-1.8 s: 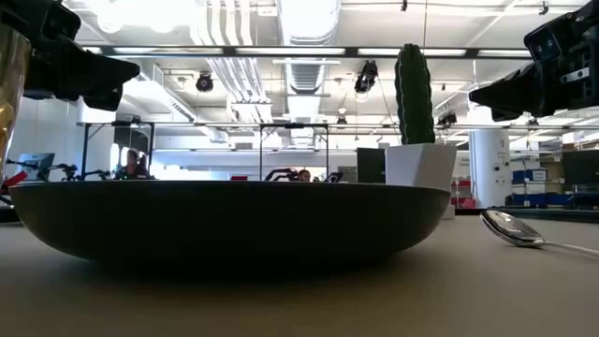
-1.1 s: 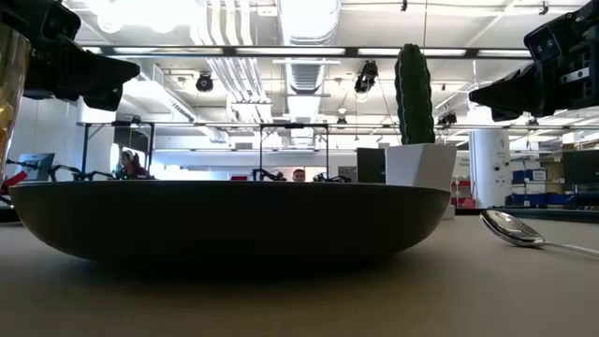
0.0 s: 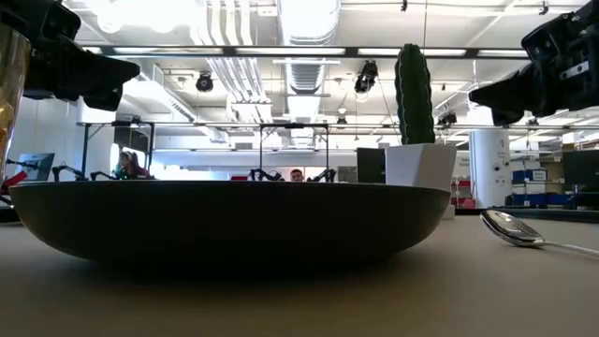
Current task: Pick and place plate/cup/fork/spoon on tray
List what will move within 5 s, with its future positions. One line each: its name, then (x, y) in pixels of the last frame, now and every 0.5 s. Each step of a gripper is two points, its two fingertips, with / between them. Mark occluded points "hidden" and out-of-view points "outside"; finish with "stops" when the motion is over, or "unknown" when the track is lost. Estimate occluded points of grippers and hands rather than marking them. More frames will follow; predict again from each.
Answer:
robot's left gripper: (135, 75)/(135, 75) (137, 54)/(137, 54) outside outside outside outside outside (114, 17)/outside (57, 54)/(48, 30) (29, 62)/(15, 36) (38, 46)/(24, 17)
robot's right gripper: (469, 123)/(469, 124) (456, 90)/(456, 90) (459, 60)/(459, 60) (460, 57)/(460, 57) (468, 35)/(468, 35) outside/(455, 6) outside outside/(404, 3) outside/(394, 13) outside outside/(402, 2)

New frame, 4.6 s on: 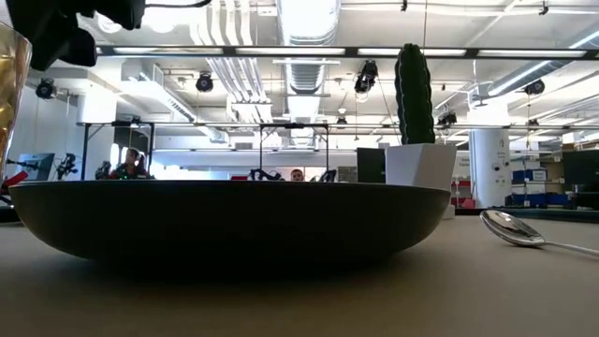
amber textured cup: (7, 117) (7, 117) (7, 117) (56, 99) (105, 80) (160, 61) (156, 83) (162, 131) (156, 163) (157, 176) (157, 175)
robot's left gripper: (34, 56)/(21, 30) (31, 44)/(17, 14) (10, 55)/outside outside (68, 82)/(68, 82) (146, 46)/(146, 46) (140, 64)/(140, 64) (148, 114)/(148, 114) (145, 142)/(145, 142) (147, 157)/(147, 157) (144, 154)/(146, 155)
robot's right gripper: outside/(404, 0) outside/(403, 1) outside/(402, 1) outside/(402, 1) outside/(402, 2) outside/(401, 3) outside/(382, 11) outside stops

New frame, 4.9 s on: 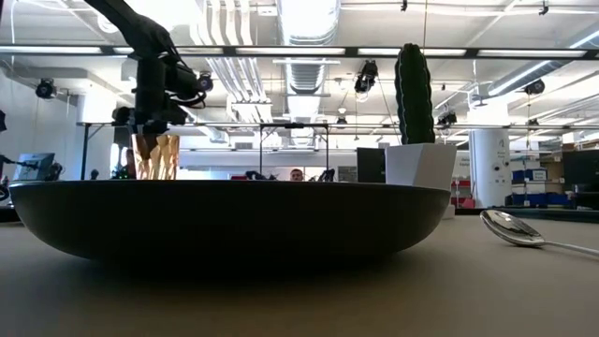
robot's left gripper: (144, 155)/(145, 155) (147, 145)/(151, 145) (157, 98)/(164, 97) outside outside outside outside outside stops
robot's right gripper: outside outside outside (347, 17)/(348, 37) (351, 101)/(354, 118) (347, 176)/(349, 188) (337, 205)/(340, 211) (308, 205)/(315, 212) (312, 218)/(321, 223) (314, 220)/(324, 224) (316, 222)/(326, 227)

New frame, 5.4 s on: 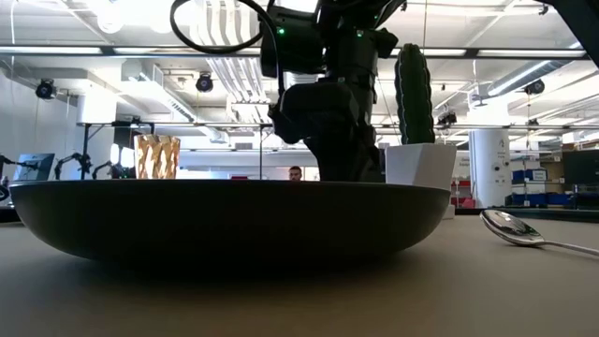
dark green plate: (229, 223) (200, 197) (190, 119) (206, 153) (204, 184) (206, 193) (208, 199) stops
robot's left gripper: outside outside outside outside outside outside outside outside (95, 47)/(95, 46) (98, 81)/(98, 81) (127, 14)/(127, 14)
robot's right gripper: (320, 224)/(321, 225) (281, 160)/(281, 160) (260, 110)/(260, 110) (268, 142)/(268, 142) (266, 183)/(266, 183) (267, 184)/(267, 184) (264, 183)/(268, 183) (257, 90)/(260, 93) outside outside outside

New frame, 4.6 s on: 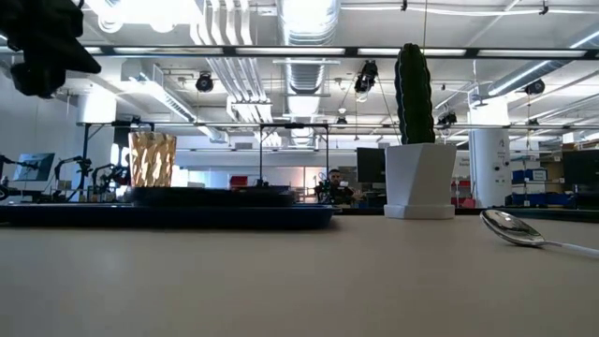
dark green plate: (212, 200) (210, 203) (210, 204) (210, 204) (210, 204) (210, 204) (210, 204) (187, 204) (168, 204) stops
robot's left gripper: (97, 73)/(97, 73) outside outside (197, 32)/(197, 32) (163, 112)/(163, 112) (152, 164)/(152, 164) (139, 185)/(139, 185) (112, 191)/(112, 191) (107, 183)/(107, 183) (211, 68)/(211, 68) (215, 2)/(215, 2)

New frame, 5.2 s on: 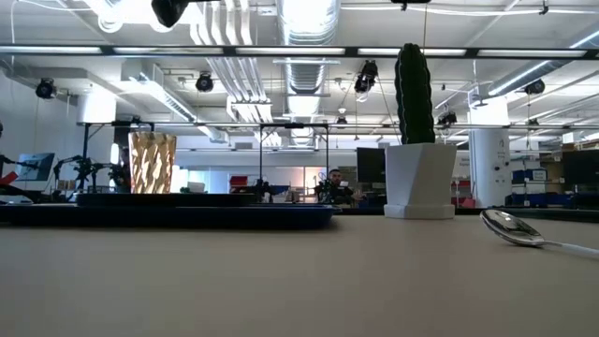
metal spoon: (541, 238) (541, 238) (541, 238) (541, 238) (541, 238) (541, 238) (541, 238) (541, 238) (541, 238) (541, 239) (492, 228)
robot's right gripper: (381, 11)/(381, 11) outside (487, 14)/(487, 14) (509, 101)/(512, 106) (531, 127)/(551, 153) (587, 213)/outside (526, 219)/(571, 232) (540, 234)/(593, 245) (528, 291)/(586, 305) (564, 297)/(585, 300) (497, 253)/(497, 253)

